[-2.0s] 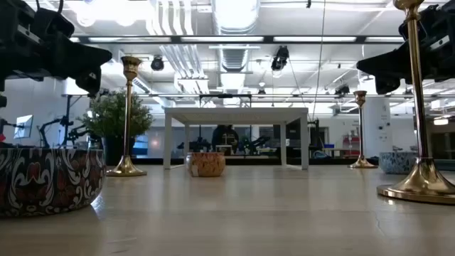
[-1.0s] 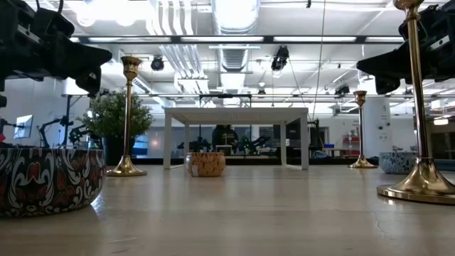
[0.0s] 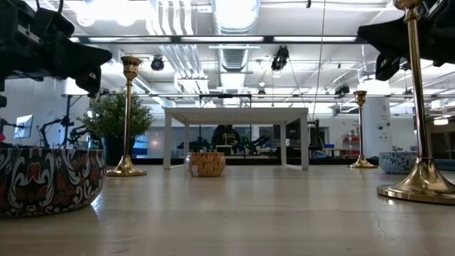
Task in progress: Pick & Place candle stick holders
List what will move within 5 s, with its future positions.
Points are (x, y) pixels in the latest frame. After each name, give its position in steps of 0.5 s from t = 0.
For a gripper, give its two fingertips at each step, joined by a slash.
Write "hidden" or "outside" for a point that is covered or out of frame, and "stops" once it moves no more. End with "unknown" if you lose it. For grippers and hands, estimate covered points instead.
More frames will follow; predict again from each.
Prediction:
brass candlestick holder: (361, 129) (361, 129) (361, 129) (361, 129) (361, 129) (361, 129) (361, 129) (355, 129) (343, 98) (323, 60) (297, 61)
robot's right gripper: (359, 31)/(359, 31) (345, 33)/(345, 33) (322, 95)/(322, 95) (356, 109)/(356, 109) (356, 109)/(365, 110) (354, 122)/(370, 125) (346, 123)/(360, 125) (344, 124)/(349, 124) (332, 95)/(332, 95) (312, 53)/(312, 53) (280, 60)/(280, 60)

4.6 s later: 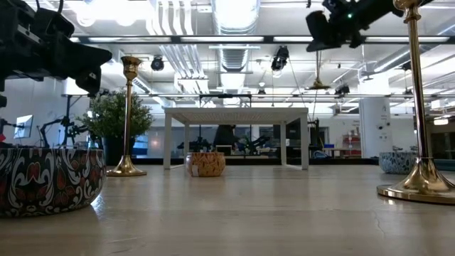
brass candlestick holder: (318, 52) (292, 64) (271, 74) (273, 78) (269, 81) stops
robot's right gripper: (306, 50)/(306, 50) (275, 63)/(275, 63) (261, 73)/(261, 73) (265, 80)/(265, 80) (260, 86)/(260, 86) (263, 87)/(263, 87) (263, 88)/(263, 88) (262, 88)/(265, 90) (262, 88)/(271, 92) (293, 65)/(301, 70) (337, 45)/(335, 57)

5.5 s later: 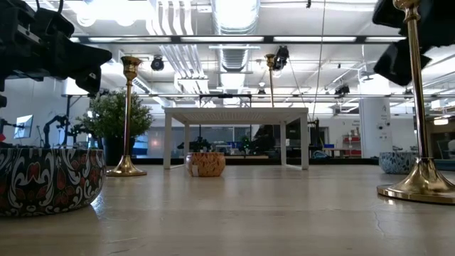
brass candlestick holder: (418, 95) (418, 95) (418, 95) (419, 95) (361, 66) (302, 38) (257, 36) (232, 55) (228, 61) (230, 64) (241, 71)
robot's right gripper: (416, 46)/(397, 69) (424, 59)/(401, 87) (443, 40)/(409, 77) (413, 47)/(394, 65) (360, 37)/(359, 38) (292, 10)/(292, 11) (249, 16)/(249, 16) (223, 48)/(223, 48) (229, 66)/(229, 66) (226, 62)/(226, 63) (237, 71)/(237, 71)

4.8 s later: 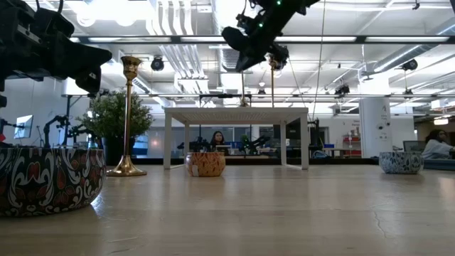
brass candlestick holder: (242, 71) (239, 70) (234, 69) (237, 46) (236, 24) (234, 11) (233, 11) (232, 11) (232, 11) (231, 19) (229, 20)
robot's left gripper: (109, 61)/(108, 61) (109, 61)/(108, 61) (109, 61)/(108, 61) (109, 55)/(109, 54) (124, 43)/(123, 42) (162, 28)/(156, 19) (219, 20)/(214, 12) (237, 13)/(233, 5) (236, 8)/(236, 8) (236, 16)/(236, 15) (238, 12)/(238, 12)
robot's right gripper: (237, 70)/(237, 70) (235, 68)/(235, 68) (229, 66)/(229, 66) (227, 40)/(227, 40) outside outside outside outside outside (239, 9)/(239, 11) (286, 13)/(286, 17)

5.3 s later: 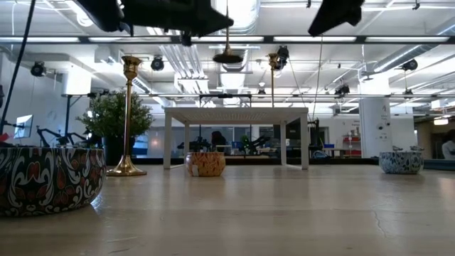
brass candlestick holder: (227, 21) (232, 58) (237, 80) (235, 83) stops
robot's left gripper: (229, 23)/(229, 22) (235, 60)/(235, 60) (240, 81)/(240, 81) (237, 85)/(237, 85) (237, 89)/(237, 89) (238, 89)/(239, 89) (237, 93)/(241, 92) (222, 77)/(228, 74) (176, 21)/(173, 13) (126, 48)/(117, 39) (114, 68)/(107, 60)
robot's right gripper: (310, 33)/(312, 35) (319, 40)/(320, 43) (323, 45)/(324, 47) (322, 46)/(323, 47) (318, 41)/(319, 43) (318, 41)/(319, 43) (318, 41)/(319, 43) (319, 42)/(320, 44) (355, 22)/(354, 25) outside outside

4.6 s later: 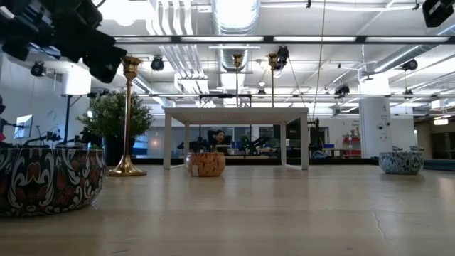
brass candlestick holder: (128, 117) (128, 117) (128, 117) (128, 117) (128, 117) (138, 102) (150, 83) (162, 64) (188, 56) (197, 61) (203, 79)
robot's left gripper: (123, 50)/(114, 41) (115, 74)/(107, 66) (122, 95)/(116, 88) (129, 93)/(122, 85) (137, 92)/(130, 85) (136, 95)/(136, 95) (143, 81)/(143, 81) (161, 47)/(161, 47) (193, 41)/(193, 41) (201, 45)/(201, 45) (206, 74)/(206, 74)
robot's right gripper: outside outside outside outside outside stops

